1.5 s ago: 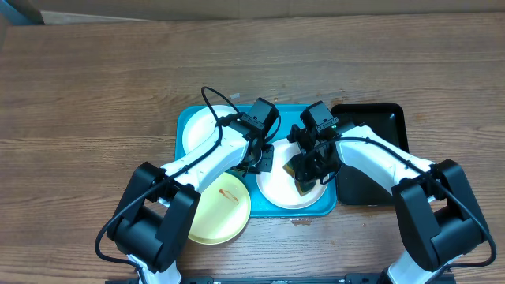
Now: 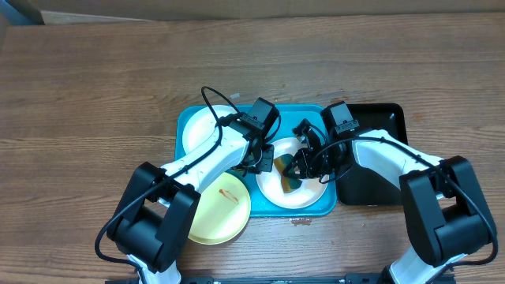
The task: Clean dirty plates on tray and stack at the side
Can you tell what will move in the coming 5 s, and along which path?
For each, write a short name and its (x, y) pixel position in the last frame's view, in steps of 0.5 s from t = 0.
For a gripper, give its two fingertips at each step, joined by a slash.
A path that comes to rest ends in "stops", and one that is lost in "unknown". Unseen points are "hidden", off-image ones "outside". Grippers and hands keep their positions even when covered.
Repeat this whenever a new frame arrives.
pinkish white plate: (292, 173) (292, 173) (293, 173) (293, 172) (293, 172) (293, 172) (293, 172) (292, 172) (289, 158) (299, 115) (343, 122)
green and yellow sponge: (287, 173) (297, 161) (307, 149) (336, 144) (371, 151) (372, 154) (373, 150) stops
robot's left gripper: (257, 167)/(257, 167) (257, 167)/(257, 167) (257, 167)/(257, 167) (257, 167)/(257, 167) (257, 165)/(259, 166) (255, 165)/(261, 166) (254, 164)/(262, 165) (253, 167)/(260, 168) (257, 163)/(257, 163) (263, 113)/(263, 113) (307, 112)/(307, 112)
robot's right gripper: (286, 175)/(286, 175) (289, 174)/(289, 174) (303, 160)/(303, 160) (347, 140)/(347, 140) (375, 146)/(375, 146) (364, 145)/(388, 150) (415, 107)/(449, 127) (419, 108)/(453, 131) stops

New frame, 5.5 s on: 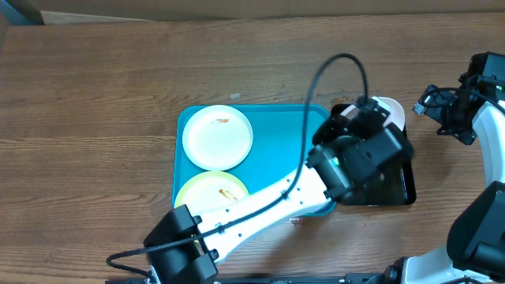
pinkish white plate: (371, 129) (372, 131) (367, 131) (316, 115) (180, 83) (132, 110) (132, 120) stops
robot's left gripper: (339, 117)/(339, 117) (353, 119)/(353, 119) (351, 118)/(351, 118) (289, 96)/(289, 96) (136, 97)/(137, 97) (106, 131)/(106, 131) (101, 144)/(117, 125) (149, 140)/(162, 130) (184, 151)/(201, 145) (187, 161)/(199, 156) (191, 163)/(197, 160)

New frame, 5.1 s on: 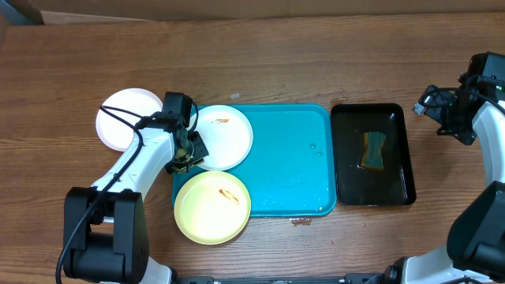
white plate: (218, 137) (227, 143) (252, 146) (281, 150) (288, 155) stops
yellow plate: (212, 207) (211, 221) (210, 228) (209, 232) (209, 232) (209, 232) (209, 232) (212, 234) (222, 223) (221, 215) (221, 207)
robot's left gripper: (191, 162)/(197, 160) (195, 161)/(195, 161) (213, 143)/(213, 143) (246, 152)/(247, 152) (228, 148)/(245, 145) (199, 174)/(214, 171) (194, 182)/(205, 184) (197, 197)/(211, 199) (202, 189)/(212, 191) (198, 170)/(209, 172) (187, 144)/(215, 145)

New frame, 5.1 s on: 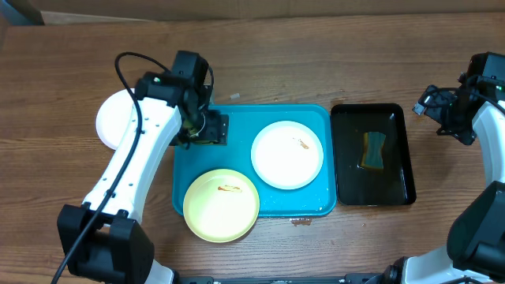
yellow plate: (221, 205) (221, 205) (221, 205) (221, 205) (221, 205) (222, 204) (223, 201) (221, 198) (214, 194) (207, 189) (207, 190)
robot's left gripper: (194, 141)/(225, 140) (221, 195)/(224, 194) (193, 229)/(217, 223) (190, 232)/(209, 222) (189, 235)/(207, 218) (199, 238)/(211, 226) (199, 234)/(204, 227) (188, 227)/(193, 221) (186, 220)/(189, 217) (175, 213)/(176, 212) (156, 182)/(182, 166)

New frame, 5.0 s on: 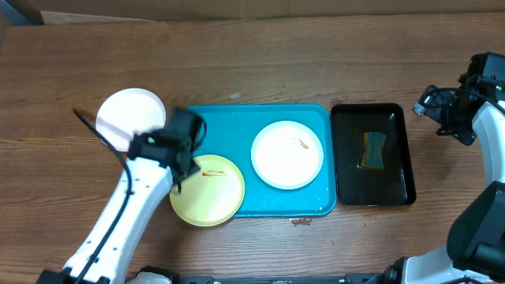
robot's left gripper: (156, 182)/(182, 166) (213, 140)/(239, 136) (246, 146)/(261, 146) stops
robot's right gripper: (419, 109)/(453, 131) (419, 109)/(453, 131) (419, 109)/(453, 131) (403, 106)/(430, 127) (367, 140)/(394, 152) (358, 157)/(384, 166) (359, 155)/(384, 162) (368, 137)/(376, 139) (359, 137)/(386, 144) (363, 144)/(379, 148) (372, 147)/(372, 147)

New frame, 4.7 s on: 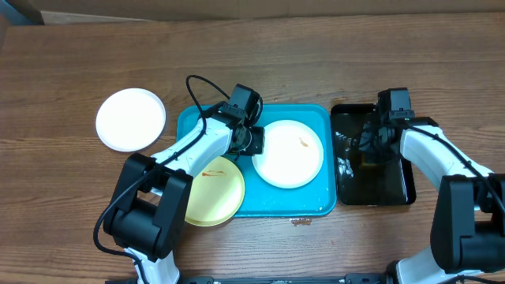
green and yellow sponge: (373, 151) (372, 151) (373, 141) (362, 135) (336, 137) (311, 139) (309, 141) (294, 142) (291, 134) (352, 130) (370, 138)
robot's right gripper: (371, 145)/(371, 145) (372, 142)/(372, 142) (370, 148)/(370, 148) (371, 128)/(371, 128) (316, 127)/(316, 127) (309, 131)/(309, 131) (306, 135)/(307, 135) (293, 137)/(293, 137) (278, 140)/(278, 140) (353, 126)/(353, 126) (361, 135)/(378, 139)

